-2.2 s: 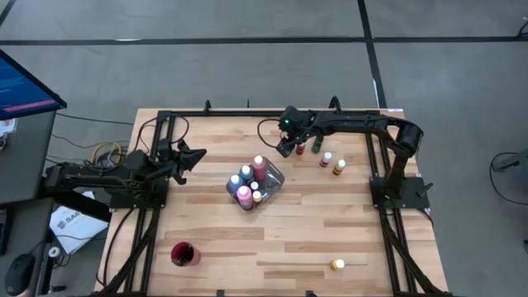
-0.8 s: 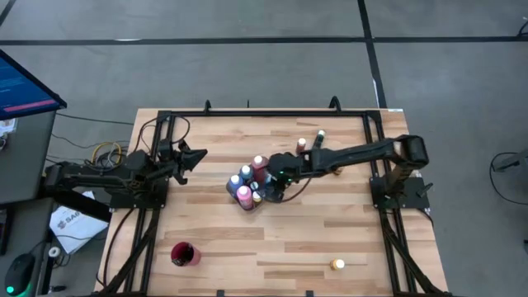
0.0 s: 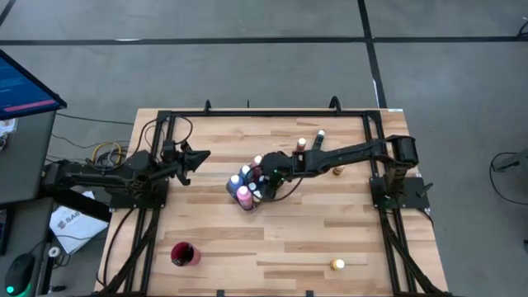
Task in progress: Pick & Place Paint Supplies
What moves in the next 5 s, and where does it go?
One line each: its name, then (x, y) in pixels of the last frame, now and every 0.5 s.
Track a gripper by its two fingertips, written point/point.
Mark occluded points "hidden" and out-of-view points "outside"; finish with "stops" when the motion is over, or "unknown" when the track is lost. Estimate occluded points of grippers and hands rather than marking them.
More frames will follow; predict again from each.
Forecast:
robot's left gripper: (210, 152)/(210, 152) (210, 152)/(210, 152) (204, 160)/(204, 161) (190, 198)/(190, 198) (187, 201)/(187, 201) (196, 197)/(196, 197) (206, 179)/(206, 179) (206, 176)/(206, 177) (207, 178)/(207, 178) (208, 169)/(208, 169) (208, 167)/(208, 167)
robot's right gripper: (259, 184)/(263, 176) (260, 178)/(263, 170) (267, 179)/(270, 172) (268, 185)/(270, 179) (264, 184)/(266, 178) (264, 182)/(266, 176) (265, 186)/(267, 180) (272, 182)/(274, 175) (281, 169)/(283, 163) (292, 158)/(295, 152) (301, 136)/(310, 125)

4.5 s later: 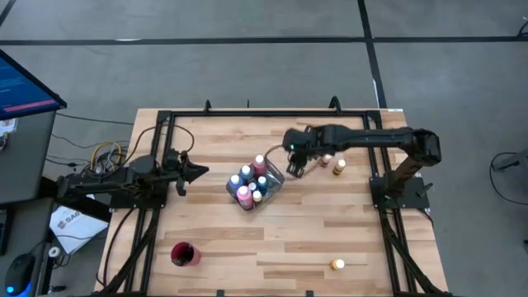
small red paint bottle: hidden (300, 147) (300, 147) (300, 147) hidden (273, 172) (269, 176) hidden hidden (270, 174) (270, 174)
robot's right gripper: (292, 158)/(295, 152) (301, 136)/(310, 125) (299, 143)/(307, 133) (299, 147)/(305, 139) (296, 145)/(300, 140) (278, 165)/(282, 159) (275, 176)/(278, 170) (271, 178)/(274, 172) (266, 175)/(270, 165) (271, 160)/(277, 150) (307, 123)/(317, 118)

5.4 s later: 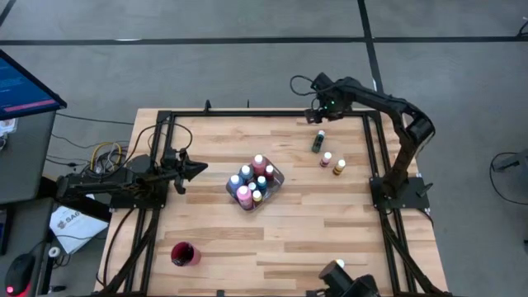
small dark green paint bottle: (318, 141) (318, 141) (318, 141) (318, 141) (308, 131) (299, 120) (291, 124) (283, 149) (279, 166) (280, 171) (279, 174)
robot's right gripper: (318, 122)/(328, 120) (315, 124)/(325, 125) (316, 129)/(326, 130) (316, 133)/(326, 134) (318, 136)/(323, 137) (301, 122)/(306, 121) (279, 114)/(282, 110) (281, 149)/(283, 143) (268, 166)/(270, 159) (279, 168)/(280, 161) (275, 170)/(276, 163)

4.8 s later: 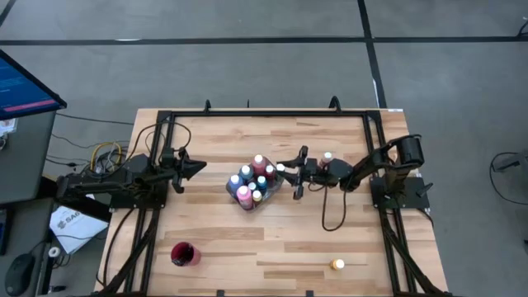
small pink paint bottle: (326, 159) (326, 159) (326, 159) hidden (326, 159) (326, 159) (326, 159) (326, 159) (319, 160) (291, 165) hidden
robot's right gripper: (275, 169)/(277, 163) (272, 170)/(274, 164) (268, 172)/(270, 166) (278, 148)/(285, 137) (318, 135)/(329, 128) (318, 149)/(329, 142) (321, 157)/(331, 150) (322, 160)/(331, 154) (323, 158)/(328, 155) (297, 157)/(300, 153) (275, 181)/(278, 175)

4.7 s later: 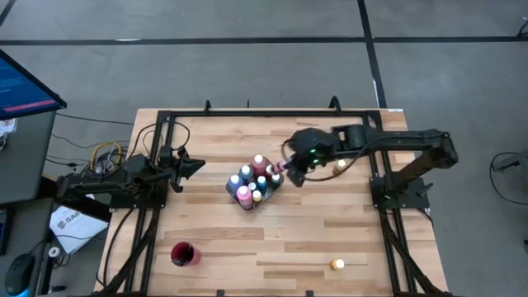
small pink paint bottle: (280, 167) hidden hidden hidden hidden hidden hidden (266, 181) stops
robot's right gripper: (285, 165)/(288, 160) (274, 185)/(276, 179) (272, 185)/(273, 179) (269, 178)/(271, 172) (268, 182)/(270, 175) (265, 181)/(267, 173) (294, 167)/(300, 156) (330, 163)/(339, 153) (336, 167)/(345, 158) (337, 167)/(344, 160) (338, 166)/(342, 162)

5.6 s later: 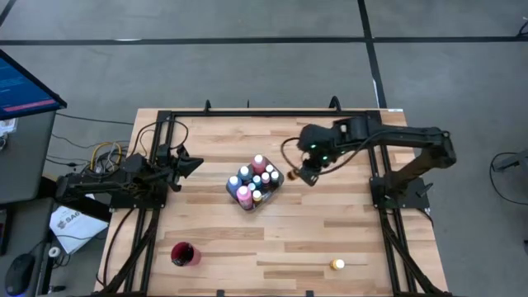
small ochre paint bottle: (295, 173) (268, 192) hidden hidden hidden hidden hidden (262, 191) stops
robot's right gripper: (303, 170)/(306, 165) (280, 183)/(282, 177) (270, 187)/(271, 181) (267, 188)/(268, 182) (264, 189)/(266, 182) (262, 194)/(264, 184) (285, 193)/(288, 181) (315, 226)/(322, 214) (335, 258)/(345, 248) (335, 269)/(346, 260) (338, 270)/(344, 264)

